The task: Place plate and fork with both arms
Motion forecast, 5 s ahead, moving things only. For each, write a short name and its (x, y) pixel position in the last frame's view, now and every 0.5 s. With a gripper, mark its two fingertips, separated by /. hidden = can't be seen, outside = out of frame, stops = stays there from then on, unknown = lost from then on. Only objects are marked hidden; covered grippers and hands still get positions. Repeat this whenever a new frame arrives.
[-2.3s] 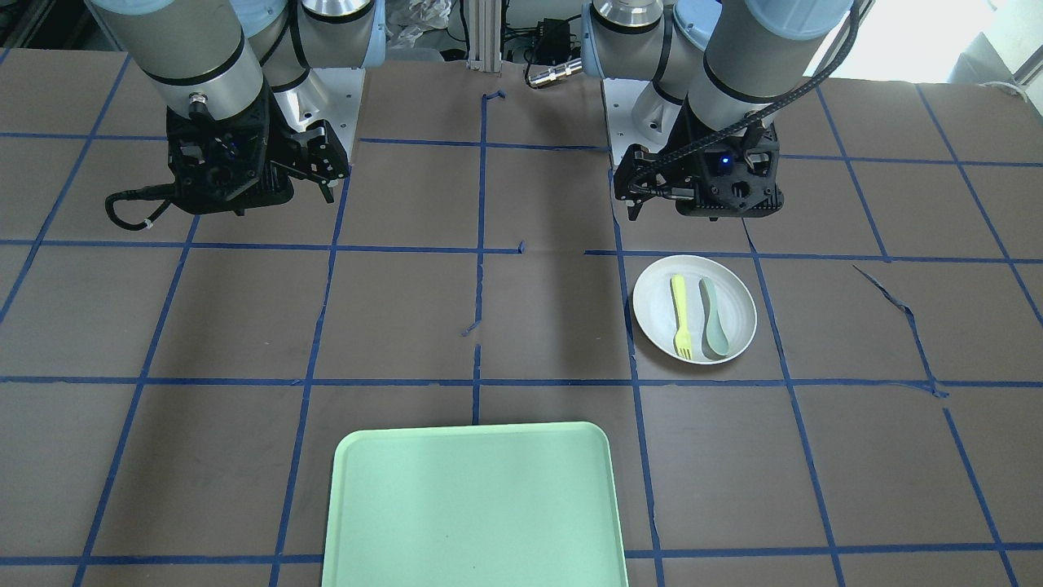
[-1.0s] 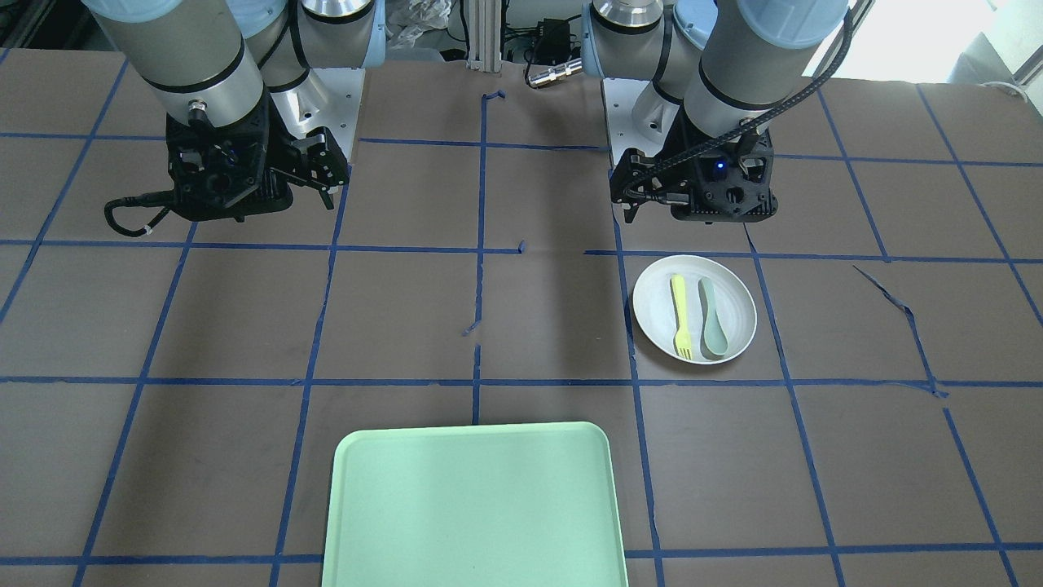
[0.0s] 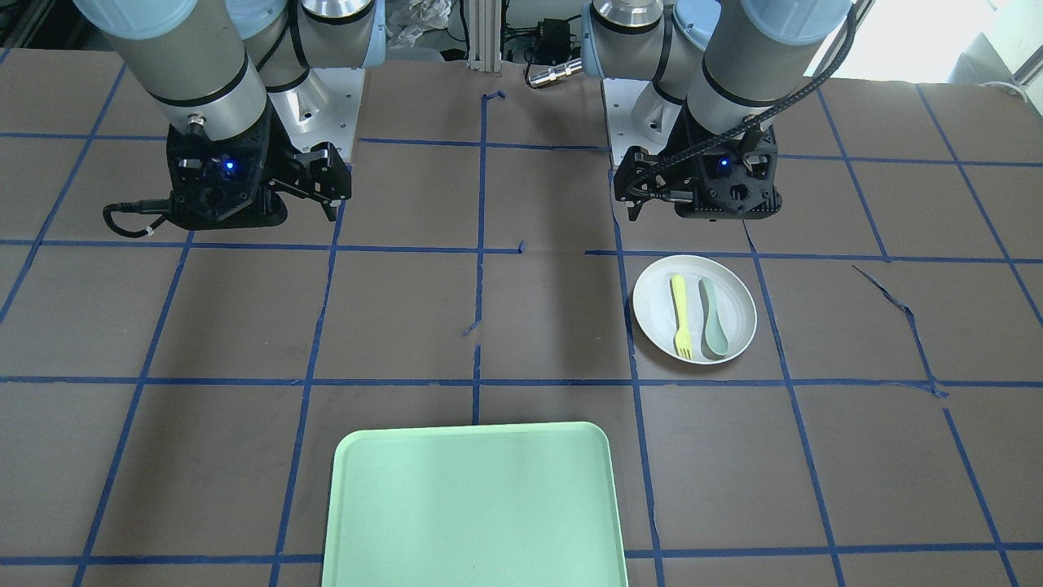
white round plate: (694, 308) (694, 308) (694, 308) (694, 308) (695, 307) (697, 306) (694, 312) (677, 345) (648, 382) (588, 430) (528, 479)
yellow plastic fork: (681, 316) (681, 316) (681, 316) (681, 316) (682, 315) (682, 313) (679, 319) (661, 354) (632, 393) (574, 442) (515, 491)
pale green spoon: (714, 318) (714, 318) (714, 318) (714, 318) (715, 317) (716, 316) (714, 322) (697, 355) (668, 393) (610, 442) (551, 491)
robot's left gripper: (707, 216)/(634, 217) (747, 234)/(678, 239) (812, 273)/(754, 282) (798, 306)/(751, 308) (767, 305)/(728, 302) (756, 301)/(737, 299) (753, 305)/(750, 305) (759, 317)/(757, 317) (697, 371)/(695, 372) (626, 465)/(624, 465) (568, 493)/(565, 494)
robot's right gripper: (329, 214)/(247, 218) (329, 222)/(247, 227) (329, 234)/(247, 239) (330, 247)/(250, 252) (331, 250)/(252, 255) stops

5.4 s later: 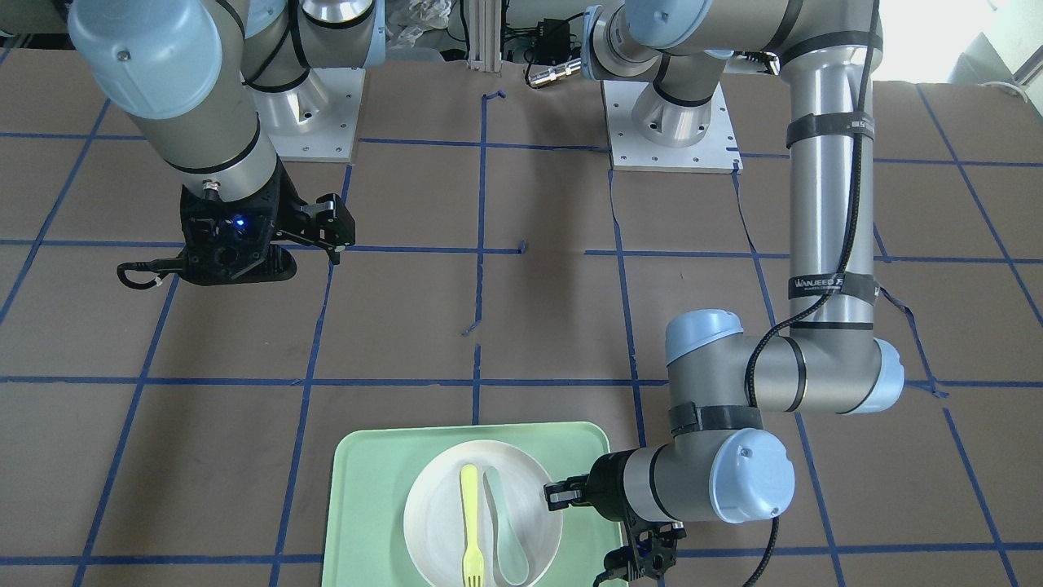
yellow plastic fork: (471, 528) (466, 525) (464, 523) (464, 523) (464, 523) (464, 523) (464, 523) (466, 525) (468, 527) (447, 533) (427, 538)
robot's left gripper: (550, 492)/(548, 492) (547, 486)/(531, 490) (599, 480)/(546, 487) (722, 407)/(656, 410) (756, 370)/(691, 369) (750, 361)/(686, 358) stops
robot's right gripper: (332, 257)/(252, 262) (331, 258)/(252, 264) (336, 302)/(255, 308) (389, 424)/(315, 430) (436, 502)/(386, 509) (459, 511)/(418, 519) (478, 501)/(440, 510) (477, 497)/(443, 506) (467, 500)/(453, 503) (463, 501)/(450, 504) (430, 508)/(415, 511)

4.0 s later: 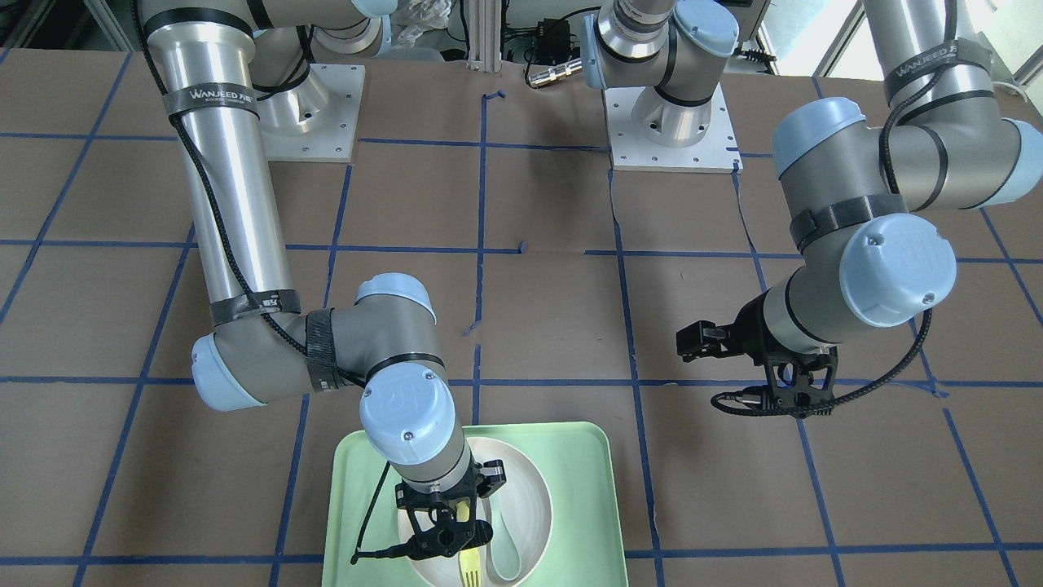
yellow plastic fork: (468, 527) (447, 533) (427, 538) (399, 532) (375, 527) stops
robot's left gripper: (751, 357)/(687, 355) (751, 357)/(687, 355) (754, 362)/(689, 359) (752, 364)/(688, 362) (748, 360)/(684, 359) (755, 354)/(689, 352) (760, 315)/(691, 316) (707, 262)/(636, 266) (708, 255)/(637, 256) (732, 248)/(660, 250) (738, 239)/(665, 241)
robot's right gripper: (467, 500)/(453, 503) (463, 501)/(450, 504) (430, 508)/(415, 511) (382, 511)/(367, 513) (380, 502)/(365, 504) (394, 487)/(335, 495) (377, 384)/(300, 391) (354, 267)/(271, 272) (343, 231)/(259, 234) (328, 215)/(245, 218) (343, 215)/(263, 219)

